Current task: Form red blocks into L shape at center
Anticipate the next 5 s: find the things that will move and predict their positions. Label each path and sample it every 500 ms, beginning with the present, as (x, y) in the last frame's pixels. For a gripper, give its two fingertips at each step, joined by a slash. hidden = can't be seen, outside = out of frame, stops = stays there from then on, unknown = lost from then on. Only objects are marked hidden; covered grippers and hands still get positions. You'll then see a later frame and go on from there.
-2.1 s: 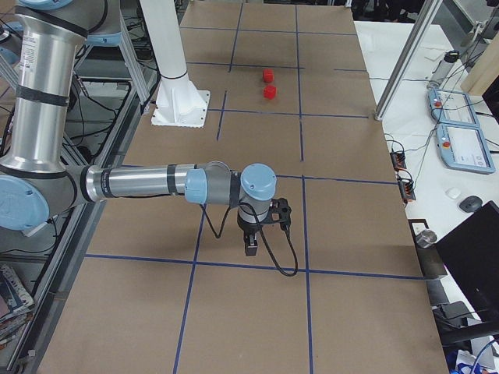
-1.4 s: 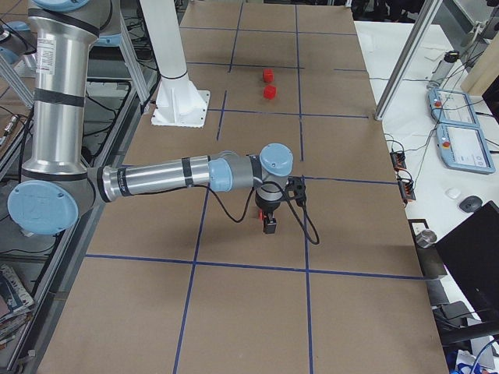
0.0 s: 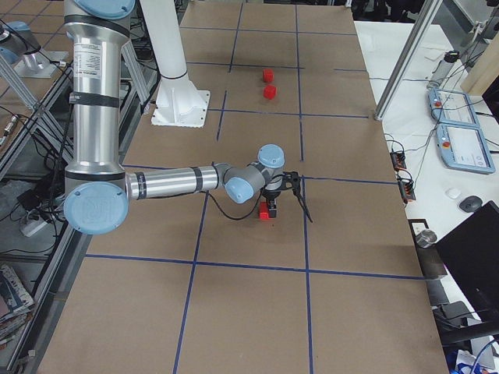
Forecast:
red cube: (264, 210) (265, 207) (267, 203) (274, 170) (273, 138) (266, 114) (263, 110) stops
robot's right gripper: (269, 197)/(271, 217) (265, 202)/(267, 220) (266, 199)/(268, 210) (275, 167)/(277, 178) (275, 133)/(275, 143) (266, 111)/(265, 118) (263, 106)/(262, 113) (261, 107)/(261, 114) (262, 103)/(261, 114) (275, 95)/(275, 107) (298, 115)/(301, 129)

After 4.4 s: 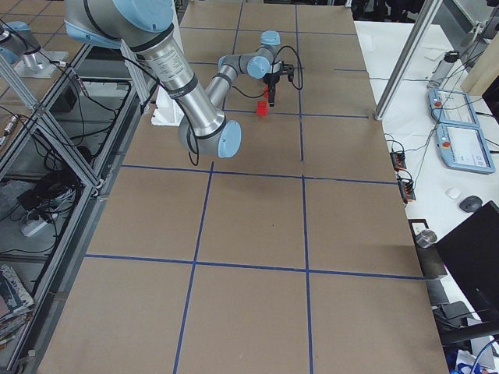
robot's left gripper: outside/(265, 1) outside outside/(280, 0) (287, 7)/(282, 11) (285, 26)/(277, 30) (280, 56)/(272, 62) (272, 75)/(265, 83) (273, 85)/(267, 93) (273, 89)/(268, 97) (271, 94)/(267, 100) (272, 94)/(269, 99)
robot's right gripper: (273, 95)/(272, 108) (296, 111)/(298, 125) (310, 157)/(319, 175) (280, 212)/(291, 235) (250, 234)/(254, 261) (248, 234)/(251, 261) stops

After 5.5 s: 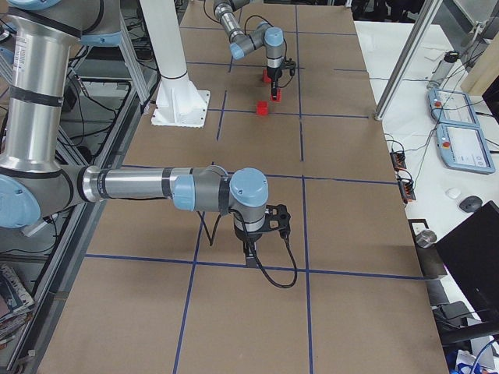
red cube: (275, 95) (274, 101) (274, 106) stops
robot's left gripper: (275, 97)/(274, 103) (276, 104)/(277, 110) (273, 107)/(274, 113) stops

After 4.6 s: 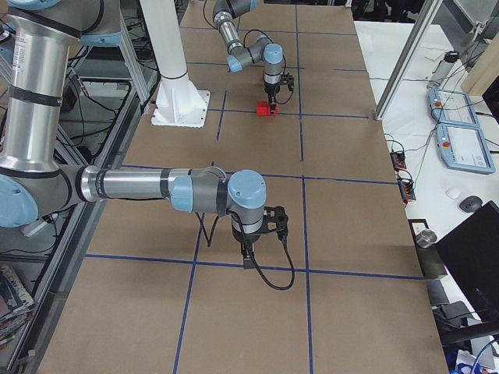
robot's left gripper: (270, 109)/(271, 116) (271, 109)/(271, 116) (270, 109)/(271, 116) (270, 109)/(271, 116) (271, 106)/(273, 116) (281, 89)/(281, 100) (279, 64)/(279, 74) (274, 61)/(275, 71) (270, 66)/(273, 76) (270, 71)/(273, 80) (270, 71)/(272, 80)

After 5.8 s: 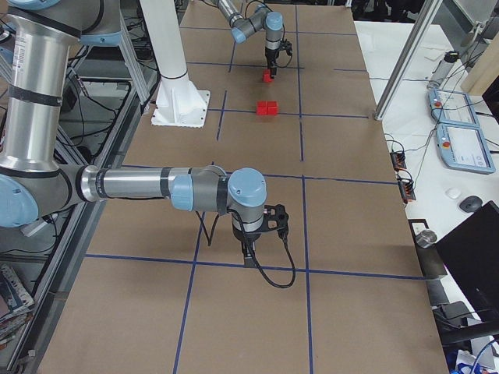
red cube: (267, 76) (269, 76) (270, 76) (272, 78) (274, 85) (275, 92) (272, 97) (271, 100) stops
robot's left gripper: (269, 72)/(271, 82) (269, 77)/(271, 83) (270, 77)/(272, 82) (271, 78)/(278, 83) (273, 85)/(282, 87) (269, 96)/(279, 97) (266, 101)/(275, 101) stops

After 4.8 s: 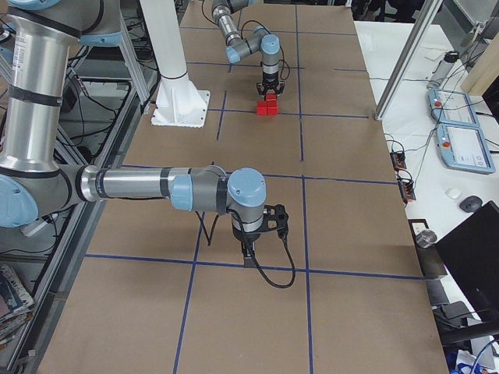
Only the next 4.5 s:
robot's left gripper: (265, 103)/(275, 102) (264, 103)/(274, 103) (265, 103)/(274, 103) (265, 104)/(274, 103) (265, 104)/(275, 103) (264, 102)/(278, 102) (263, 88)/(280, 90) (264, 66)/(277, 71) (276, 43)/(280, 51) (280, 19)/(278, 26)

